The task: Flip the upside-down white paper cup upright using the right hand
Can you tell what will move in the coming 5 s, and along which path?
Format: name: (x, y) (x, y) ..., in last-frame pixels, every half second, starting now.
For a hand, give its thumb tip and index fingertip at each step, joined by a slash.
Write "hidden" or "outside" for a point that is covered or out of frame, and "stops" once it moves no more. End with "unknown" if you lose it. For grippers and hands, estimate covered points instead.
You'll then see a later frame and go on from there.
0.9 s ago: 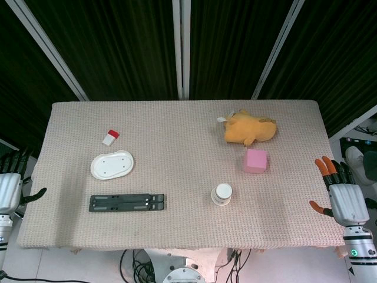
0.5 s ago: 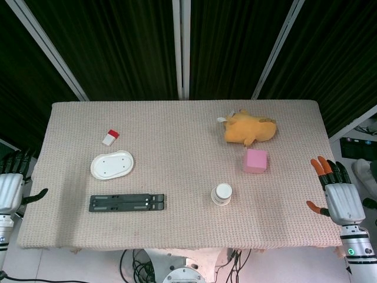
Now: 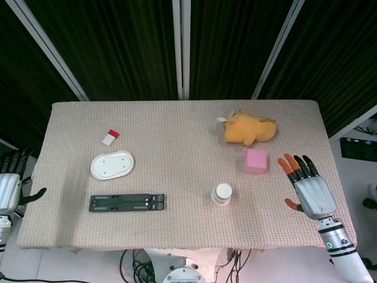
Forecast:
white paper cup: (222, 194) (222, 194) (222, 194) (220, 193) (212, 189) (200, 186) (205, 178) (205, 178) (204, 179) (201, 178) (201, 175)
left robot hand: (46, 189)/(29, 149) (43, 187)/(26, 147) (42, 187)/(24, 147) (40, 187)/(21, 147) (39, 187)/(20, 147) stops
right robot hand: (286, 200)/(279, 159) (245, 203)/(223, 170) (225, 200)/(203, 173) (221, 199)/(199, 174) (215, 197)/(198, 167) (202, 193)/(199, 156) (206, 190)/(200, 155) (207, 189)/(189, 161) (204, 189)/(183, 165) (200, 188)/(187, 157) (201, 183)/(202, 148)

